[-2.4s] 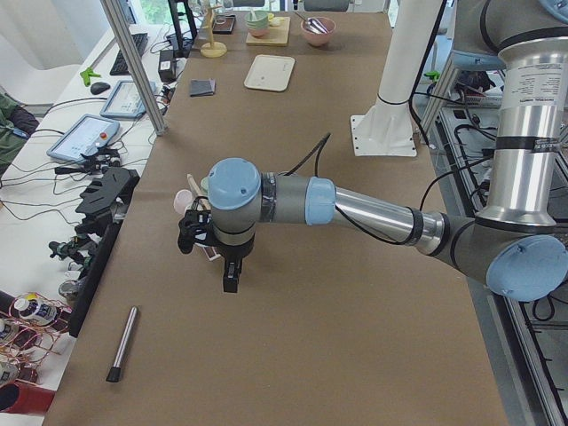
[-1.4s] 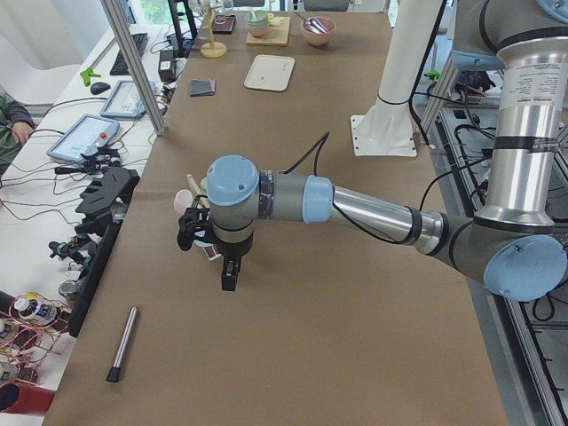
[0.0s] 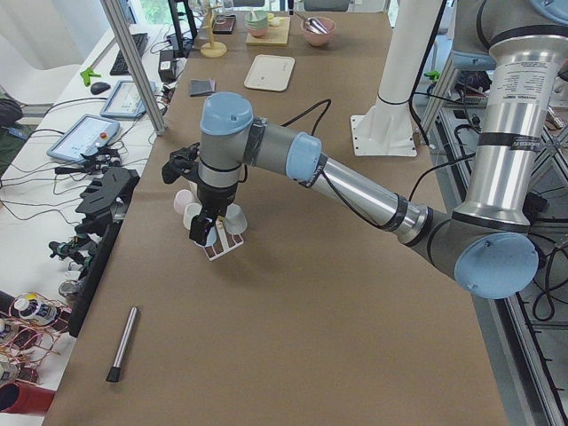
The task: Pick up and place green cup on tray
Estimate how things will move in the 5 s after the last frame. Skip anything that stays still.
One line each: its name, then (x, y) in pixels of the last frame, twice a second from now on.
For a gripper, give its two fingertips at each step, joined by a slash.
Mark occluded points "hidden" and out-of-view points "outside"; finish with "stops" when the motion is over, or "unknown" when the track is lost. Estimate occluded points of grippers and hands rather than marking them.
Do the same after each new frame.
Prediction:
cream tray: (270, 73) (270, 73) (270, 73) (270, 73) (270, 73) (270, 75) (270, 78) (271, 82) (273, 90) (284, 117) (285, 127)
robot's left gripper: (202, 244)/(220, 217) (181, 204)/(207, 190) (165, 165)/(194, 169) (171, 136)/(197, 155) (193, 135)/(213, 158) (206, 144)/(222, 163) (211, 152)/(224, 169) (213, 165)/(225, 181) (211, 174)/(222, 190) (208, 177)/(219, 194) (205, 183)/(216, 200)
robot's right gripper: (292, 16)/(293, 8) (274, 33)/(276, 25) (266, 53)/(269, 45) (268, 59)/(271, 52) (270, 60)/(272, 56) (272, 59)/(273, 59) (274, 59)/(274, 59) (271, 59)/(271, 58) (269, 73)/(269, 72) (277, 97)/(277, 97) (280, 112)/(280, 112)

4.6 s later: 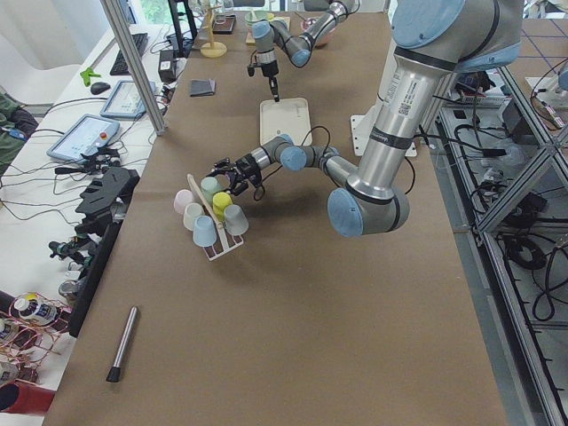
green cup: (211, 188) (211, 188) (211, 188) (211, 188) (211, 188) (210, 186) (209, 183) (209, 180) (210, 167) (211, 149) (215, 126)
cream tray: (286, 122) (285, 128) (285, 134) stops
robot's left gripper: (207, 179)/(218, 195) (205, 184)/(216, 200) (204, 185)/(215, 201) (204, 186)/(215, 202) (204, 187)/(215, 203) (204, 188)/(211, 200) (203, 185)/(210, 196) (203, 182)/(210, 193) (204, 172)/(210, 183) (205, 151)/(210, 162) (207, 121)/(211, 135)
robot's right gripper: (278, 102)/(278, 101) (280, 114)/(280, 114) (282, 116)/(282, 116) (282, 110)/(282, 107) (279, 77)/(280, 70) (292, 34)/(290, 27) (300, 12)/(298, 4) (304, 6)/outside stops

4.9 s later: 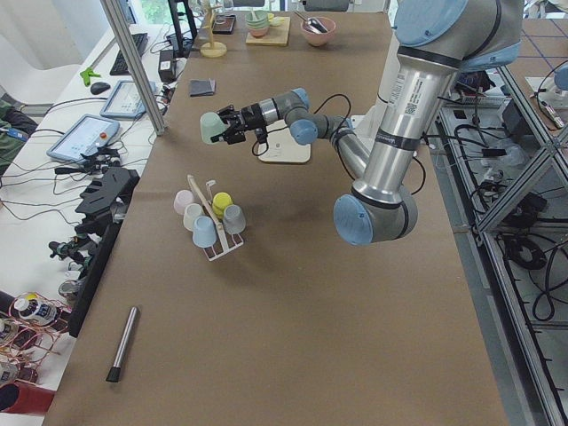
green cup: (212, 128) (224, 118) (237, 109) (253, 105) (273, 108) (278, 114) (278, 122) (280, 127) (283, 130) (284, 132) (286, 134)
robot's left gripper: (207, 127)/(211, 140) (214, 107)/(216, 124) (230, 97)/(234, 114) (255, 91)/(265, 102) (269, 102)/(282, 104) (270, 111)/(283, 111) (271, 118)/(284, 115) (273, 124)/(286, 121) (276, 125)/(288, 121) (274, 129)/(292, 125) (275, 131)/(293, 126)

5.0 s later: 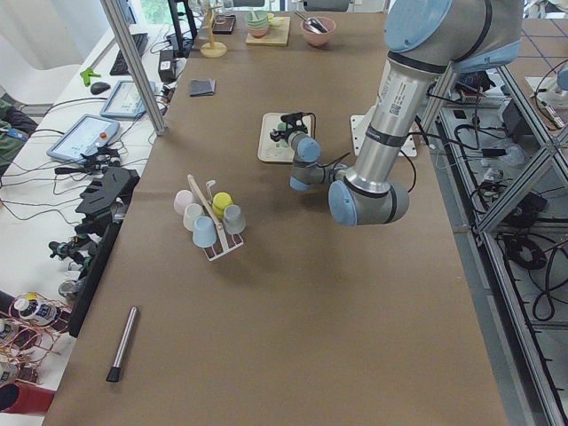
robot's left gripper: (275, 130)/(294, 126) (273, 117)/(292, 113) (245, 124)/(264, 119) (214, 149)/(231, 144) (192, 158)/(209, 151) (198, 192)/(211, 172) (218, 232)/(225, 207) (252, 277)/(255, 248) (269, 307)/(270, 277) (267, 317)/(273, 287) (267, 320)/(273, 288)

